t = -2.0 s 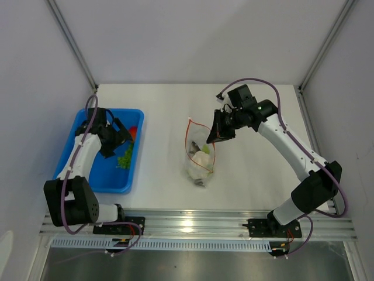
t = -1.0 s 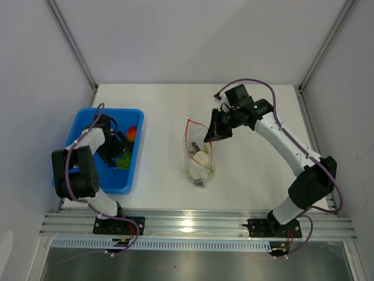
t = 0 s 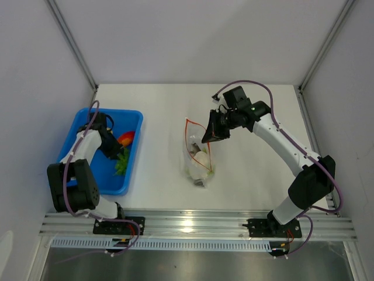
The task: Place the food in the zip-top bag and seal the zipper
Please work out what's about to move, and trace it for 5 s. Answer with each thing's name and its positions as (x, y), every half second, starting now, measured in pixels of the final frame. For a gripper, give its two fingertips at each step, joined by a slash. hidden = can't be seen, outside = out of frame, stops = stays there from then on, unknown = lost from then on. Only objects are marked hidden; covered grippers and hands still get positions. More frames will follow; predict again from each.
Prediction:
green grape bunch: (122, 162) (120, 162) (120, 162) (120, 162) (119, 163) (119, 164) (121, 160) (126, 148) (148, 135) (182, 130) (195, 144)
robot's left gripper: (120, 158)/(122, 155) (121, 149)/(123, 148) (133, 138)/(135, 136) (109, 156)/(124, 142) (111, 173)/(126, 160) (114, 173)/(124, 165) (117, 167)/(121, 164) (117, 150)/(121, 146) (146, 131)/(150, 128) (187, 129)/(190, 127) (197, 142)/(200, 139)

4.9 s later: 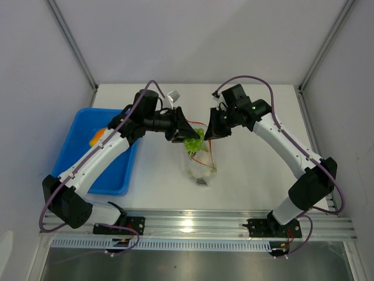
green grape bunch: (195, 142) (194, 146) (189, 147) (187, 156) (188, 157) (190, 157) (192, 156) stops
robot's left gripper: (197, 140)/(200, 137) (193, 147)/(197, 145) (190, 141)/(194, 139) (180, 144)/(198, 138) (158, 128)/(178, 124) (120, 146)/(135, 131) (117, 150)/(122, 131) (124, 150)/(125, 132) (124, 149)/(124, 132) (123, 143)/(123, 135) (117, 143)/(119, 134)

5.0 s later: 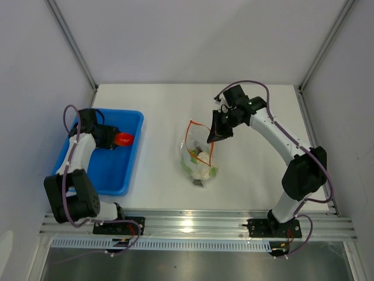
red-orange mango: (123, 139) (139, 138) (175, 126) (190, 141) (194, 149) (197, 149) (197, 149) (198, 150) (197, 150) (199, 150) (203, 149)
robot's left gripper: (118, 143)/(120, 134) (135, 139)/(139, 131) (170, 125)/(175, 119) (192, 137)/(196, 133) (191, 148)/(196, 143) (186, 151)/(198, 142) (181, 139)/(195, 131) (137, 128)/(148, 112) (116, 135)/(120, 116) (114, 148)/(108, 131) (111, 147)/(101, 131)

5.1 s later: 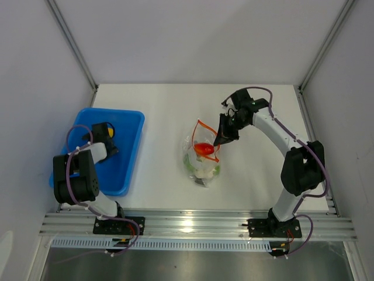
yellow-orange mango: (103, 137) (103, 136) (102, 135) (103, 135) (106, 132) (112, 132) (122, 107) (166, 105) (188, 114) (194, 132) (195, 149)
robot's left gripper: (111, 146)/(100, 131) (107, 143)/(96, 129) (105, 139)/(97, 129) (106, 139)/(99, 130) (106, 139)/(101, 130) (112, 142)/(111, 130) (120, 113)/(123, 101) (165, 110)/(171, 103) (183, 116)/(191, 112) (191, 139)/(200, 136) (186, 150)/(203, 146)
robot's right gripper: (214, 145)/(214, 145) (216, 143)/(216, 143) (218, 143)/(218, 143) (218, 143)/(218, 143) (218, 141)/(218, 141) (214, 143)/(214, 143) (213, 143)/(213, 143) (213, 144)/(213, 144) (209, 144)/(209, 144) stops

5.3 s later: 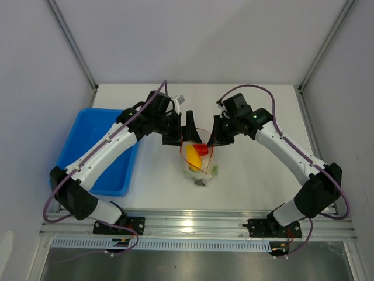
clear zip-top bag with orange zipper: (199, 155) (200, 155) (200, 155) (201, 154) (202, 153) (204, 153) (204, 150) stops
green grape bunch: (193, 162) (195, 162) (195, 162) (196, 161) (198, 159) (199, 158) (199, 156) (194, 152) stops
red-orange mango: (199, 149) (199, 149) (200, 149) (201, 148) (204, 146) (205, 146) (203, 144) (211, 145) (215, 147) stops
yellow-orange mango: (193, 157) (196, 157) (197, 157) (199, 155) (202, 154) (203, 153) (204, 151) (201, 149) (201, 149) (202, 149) (204, 150)
robot's left gripper: (183, 144)/(201, 142) (173, 143)/(192, 141) (189, 146)/(191, 146) (191, 143)/(191, 143) (192, 144)/(192, 144) (193, 141)/(193, 141) (193, 139)/(193, 139) (199, 137)/(213, 136) (184, 124)/(201, 128) (200, 141)/(213, 152) (202, 152)/(202, 152)
robot's right gripper: (208, 145)/(208, 145) (208, 145)/(208, 145) (209, 145)/(209, 145) (208, 144)/(214, 144) (205, 131)/(210, 131) (205, 129)/(212, 129) (209, 129)/(209, 129) (207, 134)/(207, 134) (210, 135)/(210, 135) (211, 136)/(211, 136) (214, 133)/(215, 134)

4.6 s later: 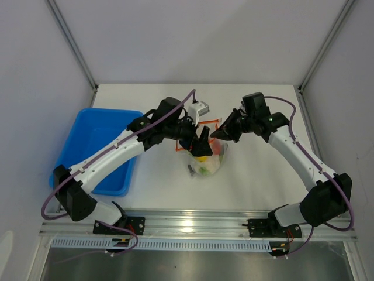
clear zip-top bag with orange zipper: (202, 146) (203, 149) (204, 150) (205, 150) (209, 151) (210, 151) (209, 151) (209, 152) (209, 155) (209, 157) (209, 160)
green grape bunch: (194, 151) (196, 152) (198, 152) (198, 152) (201, 150) (202, 147) (202, 147) (202, 148) (202, 150) (202, 155) (203, 157)
red-orange mango: (215, 147) (216, 148) (218, 148) (219, 148) (222, 149) (224, 148) (224, 148) (224, 149) (225, 151) (225, 153) (225, 155)
yellow-orange mango: (202, 149) (205, 150) (206, 150) (207, 151) (210, 151) (211, 151) (211, 151) (211, 151) (212, 153) (212, 157) (213, 161)
white cauliflower with green leaves: (206, 163) (207, 164) (208, 164) (209, 164) (211, 164) (213, 163) (213, 163) (213, 163) (213, 164) (214, 166) (213, 168)
robot's left gripper: (200, 142)/(212, 153) (202, 152)/(202, 152) (206, 154)/(206, 154) (206, 154)/(206, 154) (197, 157)/(197, 157) (197, 139)/(210, 155) (208, 117)/(221, 134) (214, 130)/(218, 136) (216, 141)/(216, 141) (215, 146)/(215, 146) (219, 145)/(219, 145)
robot's right gripper: (212, 135)/(212, 135) (214, 131)/(217, 134) (219, 124)/(225, 127) (221, 127)/(221, 127) (227, 128)/(227, 128) (226, 131)/(226, 131) (225, 131)/(225, 131) (224, 131)/(224, 131) (220, 130)/(225, 133) (227, 126)/(238, 130) (220, 135)/(229, 135)

